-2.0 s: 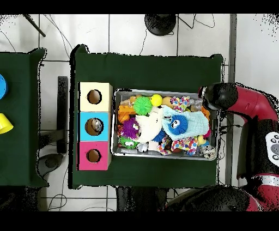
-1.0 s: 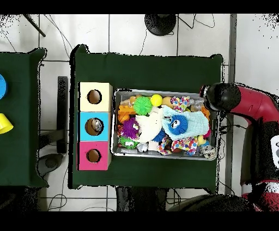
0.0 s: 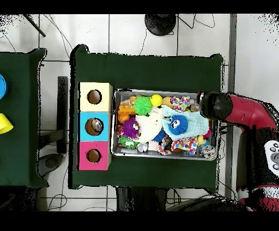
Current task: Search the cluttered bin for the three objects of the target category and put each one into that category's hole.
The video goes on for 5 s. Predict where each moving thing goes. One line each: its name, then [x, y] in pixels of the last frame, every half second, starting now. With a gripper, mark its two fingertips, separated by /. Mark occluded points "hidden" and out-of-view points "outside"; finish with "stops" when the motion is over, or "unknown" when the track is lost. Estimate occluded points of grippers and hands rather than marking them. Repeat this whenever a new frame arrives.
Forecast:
gripper: [204, 96]/[213, 97] [202, 99]/[211, 100] [204, 101]/[212, 102] [204, 101]/[213, 103] [201, 100]/[209, 101] [201, 100]/[210, 101] [203, 100]/[212, 102] [203, 99]/[207, 100] [203, 99]/[203, 99] [201, 98]/[201, 98] [201, 97]/[201, 97]

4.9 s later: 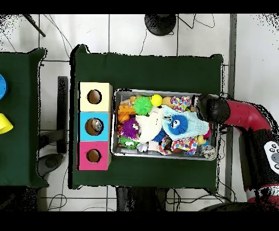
gripper: [201, 97]/[201, 97] [201, 97]/[201, 97] [202, 97]/[202, 97] [202, 97]/[203, 97] [198, 96]/[206, 97] [199, 97]/[207, 97] [202, 98]/[211, 98] [200, 98]/[208, 99] [196, 97]/[204, 98] [196, 97]/[204, 97] [197, 97]/[198, 97]

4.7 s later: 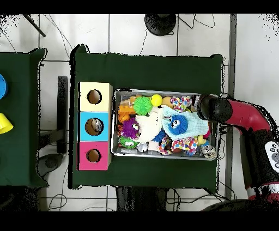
gripper: [196, 97]/[204, 97] [198, 97]/[198, 97] [198, 97]/[198, 97] [198, 98]/[198, 98] [200, 97]/[200, 97] [201, 96]/[201, 96] [200, 96]/[205, 97] [198, 96]/[207, 96] [198, 98]/[206, 99] [200, 103]/[209, 103] [200, 106]/[208, 106]

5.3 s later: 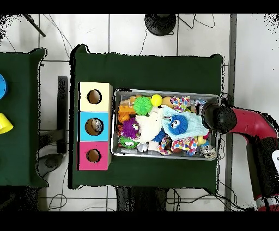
gripper: [200, 106]/[208, 106] [200, 104]/[208, 104] [200, 104]/[208, 104] [200, 103]/[208, 103] [200, 104]/[208, 104] [200, 103]/[208, 103] [200, 101]/[208, 101] [201, 101]/[209, 101] [201, 101]/[209, 101] [202, 100]/[210, 100] [202, 99]/[210, 98]

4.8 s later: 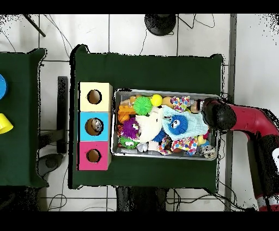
gripper: [202, 100]/[210, 99] [201, 98]/[209, 97] [201, 98]/[209, 97] [201, 97]/[210, 97] [203, 97]/[212, 97] [198, 102]/[206, 101] [195, 103]/[204, 102] [196, 104]/[204, 103] [197, 104]/[205, 103] [203, 107]/[211, 107] [203, 106]/[212, 106]

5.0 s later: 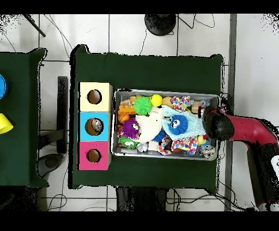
gripper: [203, 106]/[212, 106] [199, 104]/[208, 103] [197, 102]/[206, 101] [198, 102]/[206, 101] [202, 101]/[204, 101] [203, 101]/[205, 101] [204, 102]/[205, 101] [205, 99]/[206, 99] [208, 98]/[208, 98] [209, 94]/[209, 94] [206, 87]/[206, 87]

